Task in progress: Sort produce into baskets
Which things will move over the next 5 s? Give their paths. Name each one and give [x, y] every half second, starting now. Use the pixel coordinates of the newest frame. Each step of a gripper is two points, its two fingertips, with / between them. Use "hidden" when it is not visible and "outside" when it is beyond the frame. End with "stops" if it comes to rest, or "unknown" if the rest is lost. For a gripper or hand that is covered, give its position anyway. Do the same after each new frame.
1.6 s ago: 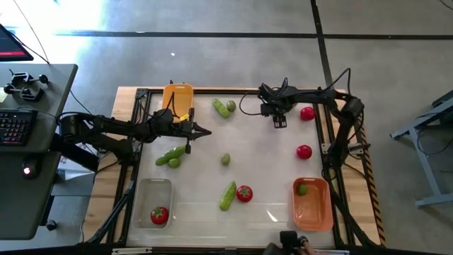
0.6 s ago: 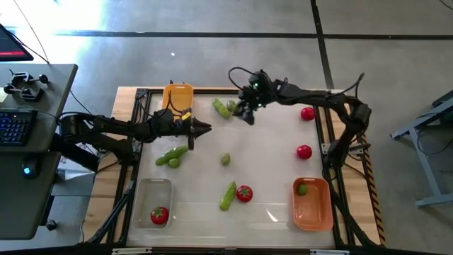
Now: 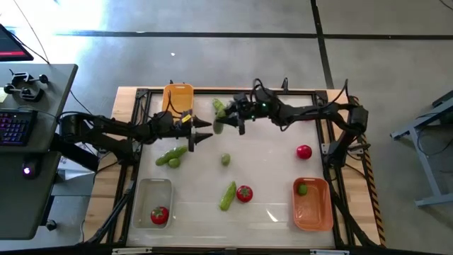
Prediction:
green cucumber: [219, 121] [221, 123] [221, 124] [221, 124] [220, 123] [212, 118] [201, 109] [189, 101] [184, 99] [185, 102] [185, 106]
robot's left gripper: [212, 126]/[213, 136] [218, 125]/[219, 137] [218, 124]/[220, 135] [219, 124]/[220, 136] [221, 124]/[222, 132] [215, 114]/[217, 120] [189, 96]/[194, 100] [178, 98]/[183, 100] [180, 99]/[185, 100] [181, 103]/[187, 104] [179, 103]/[188, 105]
robot's right gripper: [217, 119]/[216, 115] [219, 120]/[218, 117] [218, 119]/[218, 116] [219, 119]/[218, 116] [219, 120]/[218, 116] [222, 110]/[223, 104] [234, 111]/[237, 105] [235, 115]/[238, 107] stops

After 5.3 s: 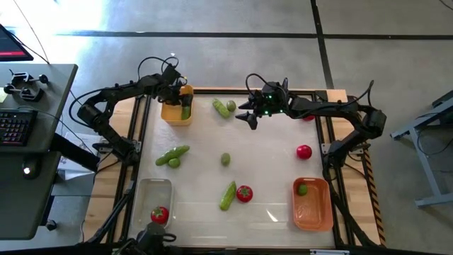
robot's left gripper: [180, 105]/[188, 106] [180, 99]/[188, 103] [205, 101]/[211, 109] [208, 117]/[211, 128] [206, 121]/[208, 132] [206, 123]/[208, 134] [208, 123]/[210, 135] [222, 128]/[222, 139] [226, 141]/[223, 153] [226, 152]/[223, 163] [226, 155]/[223, 167]
robot's right gripper: [236, 117]/[239, 109] [237, 116]/[240, 107] [230, 121]/[232, 112] [223, 128]/[226, 120] [222, 147]/[223, 139] [223, 147]/[224, 140] [223, 147]/[225, 140] [232, 154]/[233, 148] [240, 178]/[239, 172] [246, 192]/[246, 179] [244, 196]/[246, 180]

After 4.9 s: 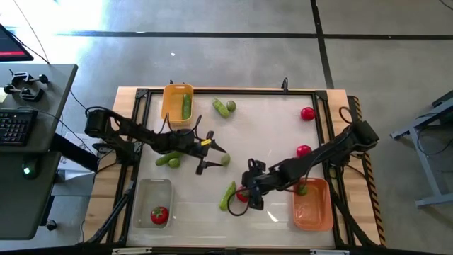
red tomato: [244, 193] [244, 194] [242, 193] [237, 188] [232, 184] [230, 183] [228, 182] [226, 180] [227, 177] [223, 174] [204, 176]
robot's left gripper: [226, 154]/[223, 166] [226, 155]/[223, 167] [226, 156]/[223, 168] [224, 164]/[220, 176] [224, 177]/[220, 186] [229, 179]/[226, 187] [227, 174]/[225, 182] [226, 175]/[225, 183] [226, 172]/[224, 179] [225, 169]/[223, 176] [214, 166]/[212, 176]
robot's right gripper: [244, 196]/[246, 180] [243, 200]/[244, 184] [243, 202]/[244, 188] [242, 197]/[242, 183] [231, 190]/[230, 177] [230, 189]/[228, 175] [227, 187]/[225, 173] [224, 187]/[223, 174] [226, 181]/[226, 168] [235, 171]/[235, 157] [236, 161]/[236, 158]

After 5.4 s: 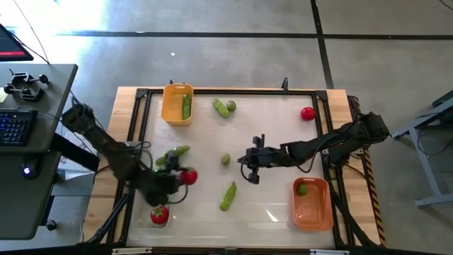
red tomato: [188, 176] [161, 198] hidden [148, 210] [150, 209] [146, 209] [143, 210] [144, 210] [153, 206] [162, 203] [168, 202]
robot's left gripper: [186, 170]/[183, 181] [152, 198]/[150, 210] [141, 203]/[142, 213] [145, 204]/[150, 212] [146, 204]/[153, 210] [140, 203]/[147, 211] [139, 205]/[144, 214] [139, 204]/[144, 217] [147, 200]/[147, 213] [157, 195]/[155, 200] [160, 195]/[160, 195]

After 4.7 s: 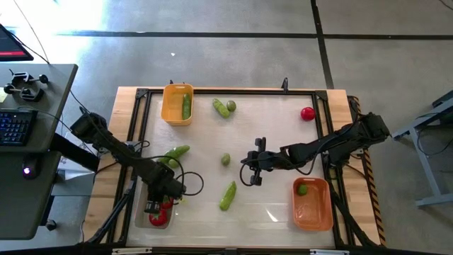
robot's left gripper: [157, 196]/[156, 198] [170, 196]/[170, 196] [208, 178]/[208, 178] [223, 152]/[223, 152] [219, 133]/[219, 133] [219, 126]/[219, 126] [218, 121]/[218, 121] [218, 128]/[218, 128] [211, 126]/[211, 126] stops
robot's right gripper: [241, 162]/[241, 162] [240, 160]/[240, 160] [240, 153]/[240, 153] [241, 149]/[241, 149] [244, 132]/[244, 132] [244, 125]/[247, 122] [243, 115]/[250, 110] [239, 112]/[247, 107] [228, 107]/[236, 101] [228, 108]/[236, 103] [233, 110]/[238, 106]

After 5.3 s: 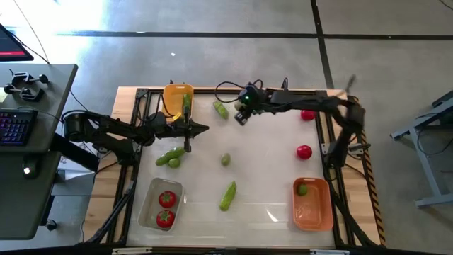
green lime: [239, 106] hidden hidden hidden hidden hidden hidden [317, 195] stops
robot's left gripper: [209, 128]/[209, 128] [209, 128]/[209, 128] [209, 128]/[209, 128] [210, 126]/[210, 126] [210, 126]/[210, 126] [210, 127]/[210, 127] [210, 126]/[210, 126] [210, 123]/[210, 123] [208, 134]/[208, 134] [188, 142]/[189, 145] [178, 144]/[181, 153]
robot's right gripper: [240, 111]/[244, 107] [278, 148]/[283, 143] [309, 184]/[316, 180] [317, 193]/[325, 191] [314, 192]/[323, 189] [313, 195]/[324, 190] [297, 180]/[306, 174] [264, 153]/[268, 147] [250, 139]/[250, 138] stops

